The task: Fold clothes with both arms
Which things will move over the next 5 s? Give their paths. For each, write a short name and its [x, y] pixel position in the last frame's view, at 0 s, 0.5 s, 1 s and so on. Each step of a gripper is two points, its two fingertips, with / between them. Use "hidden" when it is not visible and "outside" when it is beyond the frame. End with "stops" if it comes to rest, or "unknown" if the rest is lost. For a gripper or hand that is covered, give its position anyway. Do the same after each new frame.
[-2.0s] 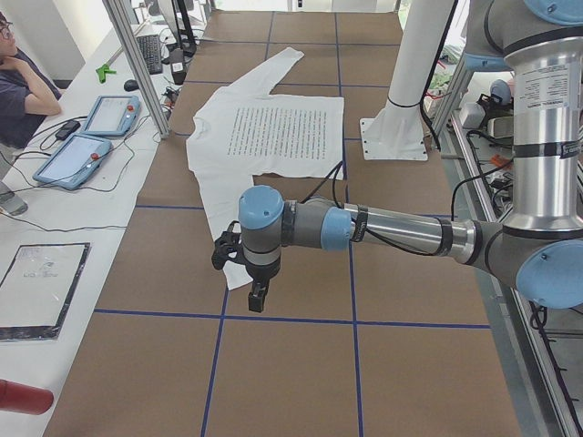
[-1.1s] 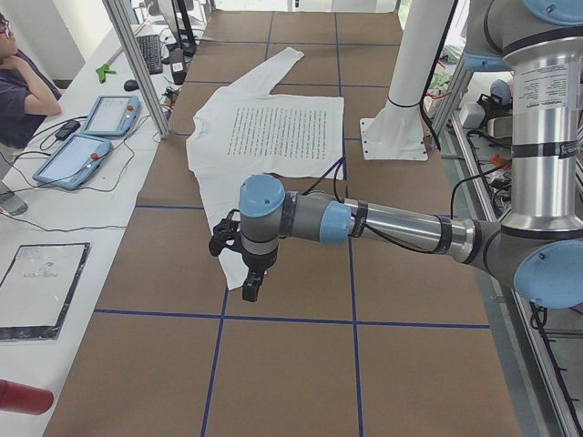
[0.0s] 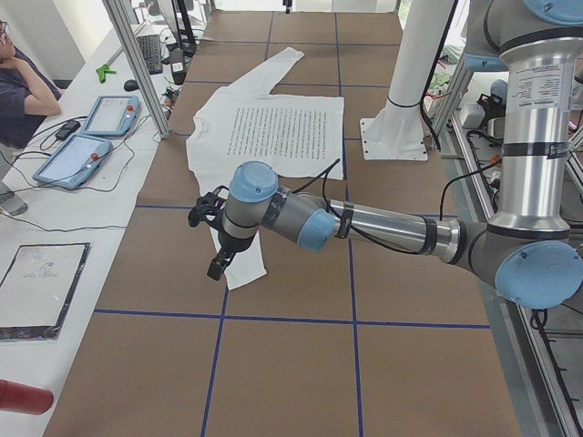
robot's right gripper: [288, 19]/[285, 11] [290, 26]/[289, 19] [294, 42]/[295, 35] [297, 51]/[298, 45] [299, 55]/[300, 49] [299, 55]/[300, 52] [298, 53]/[298, 53] [282, 47]/[282, 47] [255, 44]/[255, 44] [235, 56]/[235, 56] [222, 72]/[222, 72]

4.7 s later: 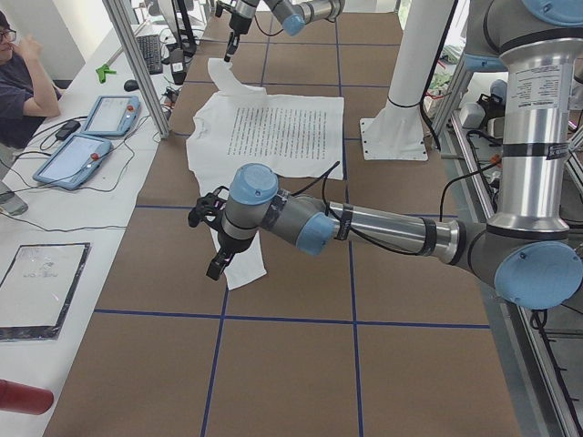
robot's left gripper: [216, 275]/[235, 250] [216, 279]/[235, 253] [216, 281]/[235, 254] [216, 281]/[235, 255] [216, 281]/[235, 255] [216, 282]/[235, 256] [224, 278]/[241, 253] [238, 287]/[250, 261] [260, 284]/[267, 260] [266, 278]/[272, 256] [259, 274]/[263, 257]
robot's right gripper: [226, 61]/[226, 61] [224, 89]/[224, 89] [234, 116]/[234, 116] [247, 129]/[247, 129] [253, 137]/[252, 134] [252, 136]/[251, 124] [243, 112]/[245, 99] [251, 69]/[249, 58] [260, 48]/[257, 38] stops

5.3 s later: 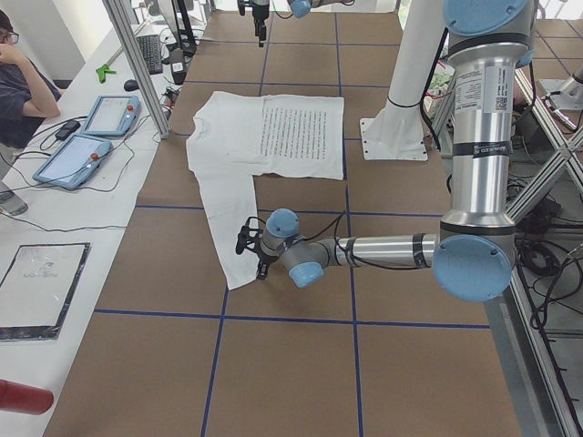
white long-sleeved printed shirt: [255, 155] [255, 155] [255, 154] [257, 149] [259, 144] [261, 140] [263, 138] stops
robot's left gripper: [257, 275]/[262, 258] [259, 274]/[262, 263] [258, 266]/[258, 266] [251, 233]/[251, 232] [242, 169]/[242, 169] [237, 111]/[237, 111] [236, 83]/[236, 82] [259, 85]/[259, 85] [273, 98]/[273, 97] [277, 109]/[277, 91] [273, 124]/[277, 105]
robot's right gripper: [261, 47]/[257, 37] [261, 47]/[257, 37] [261, 47]/[257, 37] [261, 47]/[257, 37] [261, 47]/[257, 37] [261, 47]/[257, 37] [261, 47]/[257, 37] [261, 47]/[257, 37] [261, 47]/[257, 37] [261, 51]/[258, 41] [258, 71]/[256, 60]

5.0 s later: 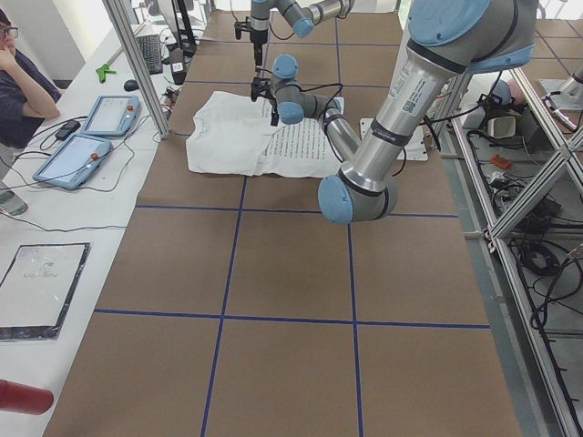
robot's left gripper: [273, 125]/[277, 105] [259, 139]/[268, 120] stops
robot's right gripper: [258, 72]/[256, 61] [251, 102]/[252, 88] [252, 120]/[253, 105] [247, 123]/[248, 107] [246, 123]/[247, 107] [245, 123]/[246, 107] [246, 124]/[247, 107] [247, 123]/[247, 106] [248, 115]/[245, 97] [245, 106]/[239, 88] [246, 113]/[243, 96]

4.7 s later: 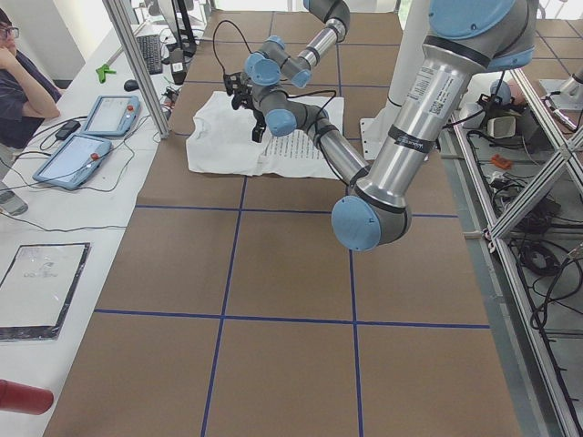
robot's right gripper: [244, 106]/[239, 88] [251, 122]/[249, 105] [257, 130]/[255, 114] [257, 130]/[256, 119] [255, 134]/[255, 122] [255, 134]/[254, 125] [256, 133]/[255, 126] [256, 129]/[256, 129] [257, 122]/[257, 122] [256, 109]/[256, 109] [258, 104]/[258, 103]

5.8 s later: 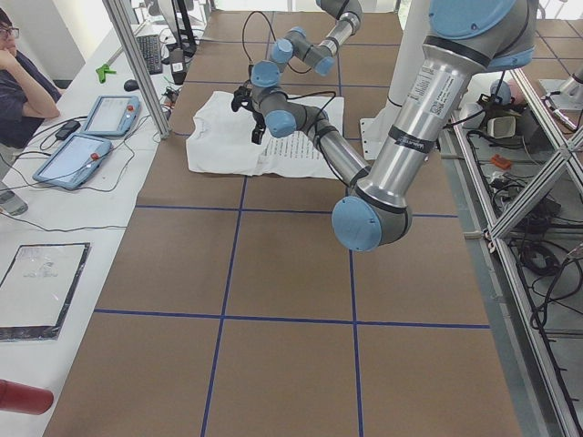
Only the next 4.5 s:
robot's left gripper: [258, 143]/[267, 124] [269, 151]/[276, 132] [303, 163]/[306, 144] [325, 176]/[327, 158] [333, 180]/[334, 171] [336, 179]/[336, 172] stops
robot's right gripper: [263, 103]/[261, 93] [284, 94]/[282, 81] [309, 96]/[309, 85] [316, 96]/[315, 85] [317, 96]/[316, 86] [317, 96]/[316, 86] [318, 97]/[317, 86] [323, 99]/[322, 88] [332, 97]/[331, 88] [339, 99]/[338, 90]

